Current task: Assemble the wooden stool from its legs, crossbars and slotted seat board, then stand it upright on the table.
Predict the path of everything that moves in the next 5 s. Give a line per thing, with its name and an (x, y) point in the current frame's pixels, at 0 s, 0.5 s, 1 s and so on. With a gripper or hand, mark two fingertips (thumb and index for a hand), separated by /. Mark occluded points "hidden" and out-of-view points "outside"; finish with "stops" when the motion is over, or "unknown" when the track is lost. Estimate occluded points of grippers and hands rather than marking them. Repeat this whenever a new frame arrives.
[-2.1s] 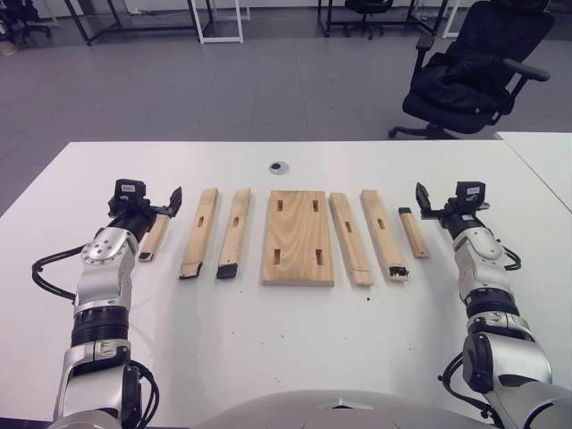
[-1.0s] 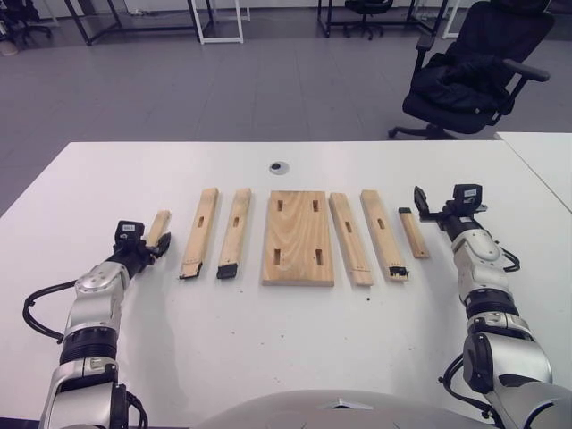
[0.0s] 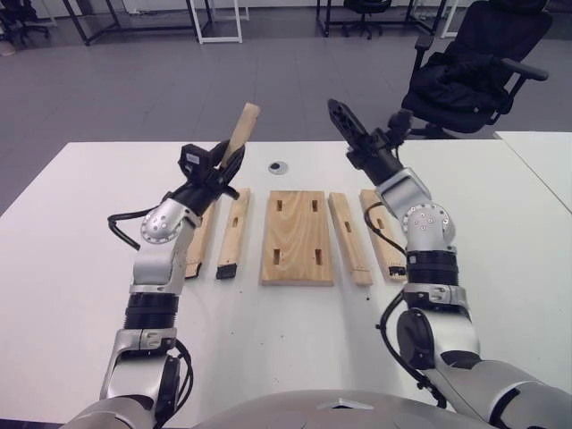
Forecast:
short wooden crossbar: (237, 140) (265, 140) (294, 139) (323, 164) (352, 189) (373, 209) (366, 209) (362, 210) (365, 213) stops
left gripper: (229, 139)/(245, 146) (257, 138)/(272, 147) (286, 136)/(299, 148) (262, 144)/(279, 153) (237, 153)/(260, 159) (219, 161)/(246, 164) (225, 165)/(252, 169) (230, 169)/(257, 175) (233, 173)/(260, 181) (233, 165)/(261, 174) (234, 170)/(263, 179)
right gripper: (329, 99)/(338, 106) (312, 106)/(322, 113) (295, 114)/(306, 119) (324, 142)/(334, 147) (354, 170)/(363, 174) (375, 192)/(384, 196) (363, 192)/(376, 195) (353, 193)/(370, 195) (353, 200)/(373, 201) (349, 211)/(384, 206) (341, 236)/(382, 223)
human hand: outside outside outside outside outside outside outside (143, 47)/(140, 55) (312, 68)/(309, 75) (447, 95)/(453, 104) (508, 97)/(517, 114)

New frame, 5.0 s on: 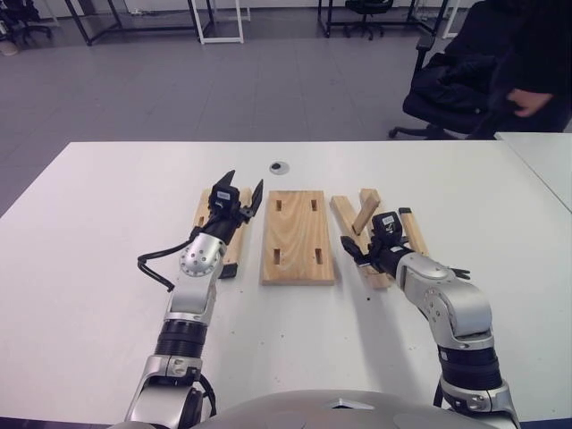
slotted wooden seat board: (298, 238) (297, 238) (297, 238) (297, 238) (297, 238) (297, 238) (297, 238) (292, 238) (284, 239) (286, 235) (289, 230)
short wooden crossbar: (366, 214) (365, 214) (361, 173) (334, 157) (308, 176) (289, 192) (268, 205) (264, 214) (273, 217) (279, 215) (286, 212)
plain wooden leg: (359, 241) (358, 242) (351, 198) (316, 173) (287, 186) (265, 204) (234, 218) (222, 221) (225, 219) (232, 213) (240, 207)
left gripper: (234, 170)/(263, 179) (240, 170)/(267, 180) (224, 161)/(251, 164) (246, 148)/(261, 140) (261, 152)/(270, 143) (244, 167)/(251, 159) (212, 181)/(220, 173) (202, 183)/(214, 177) (208, 179)/(224, 173) (218, 178)/(236, 173) (228, 178)/(248, 174)
right gripper: (341, 236)/(382, 223) (350, 251)/(380, 243) (349, 214)/(374, 207) (324, 197)/(343, 181) (301, 211)/(317, 191) (293, 232)/(310, 204) (313, 233)/(336, 205) (324, 240)/(346, 214) (316, 261)/(333, 232) (325, 254)/(343, 226) (337, 239)/(357, 214)
human hand: (508, 97)/(517, 114) (548, 101)/(554, 120) (552, 63)/(559, 81) outside outside outside outside outside outside outside outside

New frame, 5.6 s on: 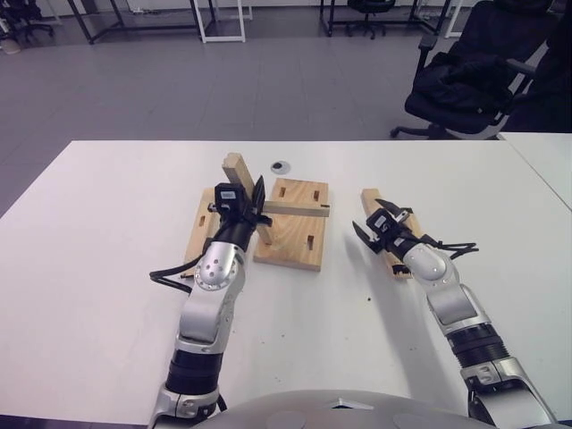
short wooden crossbar: (293, 208) (293, 208) (293, 208) (293, 208) (293, 208) (293, 208) (293, 208) (293, 208) (293, 208) (293, 208) (310, 206)
plain wooden leg: (249, 200) (249, 200) (249, 200) (249, 200) (249, 200) (249, 200) (249, 200) (249, 200) (249, 200) (249, 200) (268, 205)
wooden leg with black tip: (234, 233) (234, 233) (234, 233) (234, 233) (235, 230) (216, 111) (248, 41) (308, 55) (349, 63) (391, 165) (382, 177)
left gripper: (241, 178)/(262, 175) (211, 188)/(245, 188) (181, 198)/(229, 200) (211, 242)/(247, 246) (217, 246)/(239, 248) (190, 136)/(219, 143) (205, 67)/(239, 89) (239, 72)/(268, 103) (239, 63)/(267, 102) (182, 146)/(220, 166) (235, 197)/(259, 222)
right gripper: (352, 221)/(375, 199) (361, 215)/(386, 195) (370, 210)/(397, 191) (363, 214)/(389, 196) (361, 214)/(387, 197) (366, 131)/(391, 128) (350, 23)/(367, 27) (365, 1)/(382, 3) (393, 2)/(406, 11) (416, 138)/(426, 140) (405, 147)/(415, 151)

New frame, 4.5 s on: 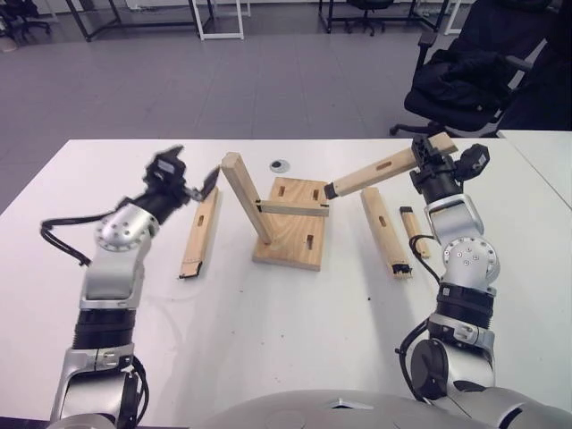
slotted wooden seat board: (294, 224) (300, 223) (303, 223) (304, 223) (305, 222) (306, 223) (306, 224) (308, 222) (307, 221) (303, 222) (302, 218)
short wooden crossbar: (293, 208) (310, 206) (318, 206) (320, 206) (322, 205) (324, 206) (324, 207) (326, 205) (323, 205) (316, 206) (312, 204)
plain wooden leg: (249, 200) (268, 205) (275, 206) (277, 206) (279, 206) (280, 208) (280, 209) (284, 206) (282, 205) (273, 206) (270, 202)
wooden leg with black tip: (391, 165) (382, 177) (396, 165) (388, 188) (379, 191) (371, 191) (364, 193) (365, 192) (364, 191) (357, 193) (355, 192)
left gripper: (182, 146)/(220, 166) (235, 197)/(259, 222) (240, 198)/(263, 225) (218, 138)/(256, 157) (230, 101)/(274, 124) (251, 96)/(294, 126) (253, 95)/(297, 125) (245, 97)/(291, 115) (213, 103)/(262, 112) (164, 108)/(218, 115) (203, 146)/(249, 152)
right gripper: (416, 138)/(426, 140) (405, 147)/(415, 151) (417, 131)/(429, 133) (402, 151)/(415, 152) (387, 152)/(403, 154) (374, 154)/(391, 157) (354, 173)/(374, 174) (340, 185)/(369, 184) (372, 144)/(402, 143) (429, 75)/(451, 75) (375, 158)/(402, 142)

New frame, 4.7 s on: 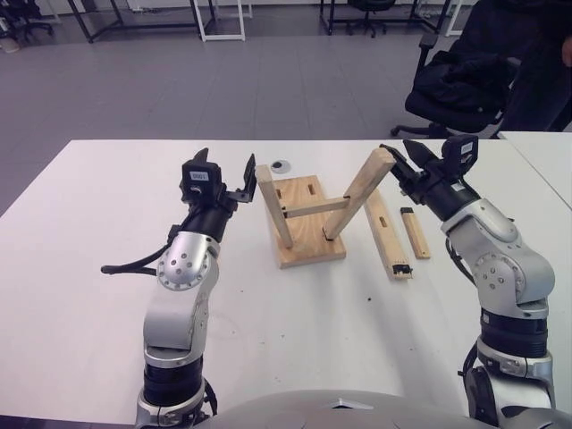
slotted wooden seat board: (303, 222) (301, 217) (300, 216) (299, 216) (296, 245) (295, 259) stops
short wooden crossbar: (316, 206) (310, 203) (307, 204) (306, 205) (265, 224) (247, 225) (251, 211) (255, 202) (287, 184) (291, 181) (291, 181)
plain wooden leg: (273, 206) (268, 200) (265, 200) (264, 200) (240, 203) (238, 196) (254, 182) (267, 173) (320, 173) (328, 173) (328, 173)
wooden leg with black tip: (357, 193) (353, 193) (350, 195) (349, 196) (288, 244) (249, 256) (238, 237) (230, 224) (250, 183) (253, 177) (253, 177)
short wooden crossbar: (414, 233) (414, 233) (414, 233) (414, 233) (414, 233) (414, 233) (414, 233) (414, 233) (414, 233) (414, 233) (376, 189)
left gripper: (207, 148)/(253, 154) (208, 138)/(253, 144) (232, 110)/(272, 118) (217, 75)/(259, 80) (186, 161)/(218, 181) (182, 207)/(209, 237) (191, 202)/(217, 234) (215, 229)/(232, 264) (239, 208)/(259, 234) (217, 207)/(246, 225) (234, 151)/(262, 159)
right gripper: (380, 145)/(404, 140) (371, 156)/(397, 139) (359, 132)/(383, 125) (365, 132)/(386, 125) (355, 178)/(373, 162) (351, 203)/(366, 183) (355, 209)/(369, 189) (348, 214)/(360, 195) (338, 223)/(349, 203) (393, 231)/(415, 227) (366, 193)/(389, 186)

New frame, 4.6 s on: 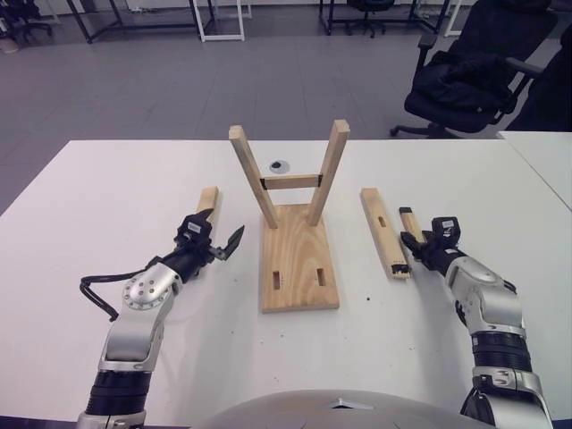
short wooden crossbar: (414, 233) (370, 182) (326, 130) (297, 96) (293, 98) (233, 68) (201, 110) (179, 172) (168, 202) (175, 200) (181, 204)
left gripper: (214, 208)/(244, 225) (238, 143)/(264, 149) (262, 77)/(285, 73) (279, 46)/(296, 37) (277, 56)/(292, 48) (200, 21)/(220, 16) (172, 73)/(188, 68) (159, 148)/(170, 143) (152, 185)/(159, 179) (157, 183)/(165, 178) (163, 186)/(170, 181)
right gripper: (401, 231)/(425, 231) (361, 187)/(383, 179) (321, 143)/(340, 127) (295, 115)/(313, 94) (282, 124)/(310, 91) (297, 112)/(351, 66) (338, 131)/(393, 99) (383, 159)/(433, 149) (404, 176)/(451, 177) (400, 179)/(447, 178) (397, 180)/(444, 179)
human hand: outside outside outside outside outside outside outside outside (498, 67)/(503, 76) (504, 53)/(509, 60) (497, 50)/(501, 57)

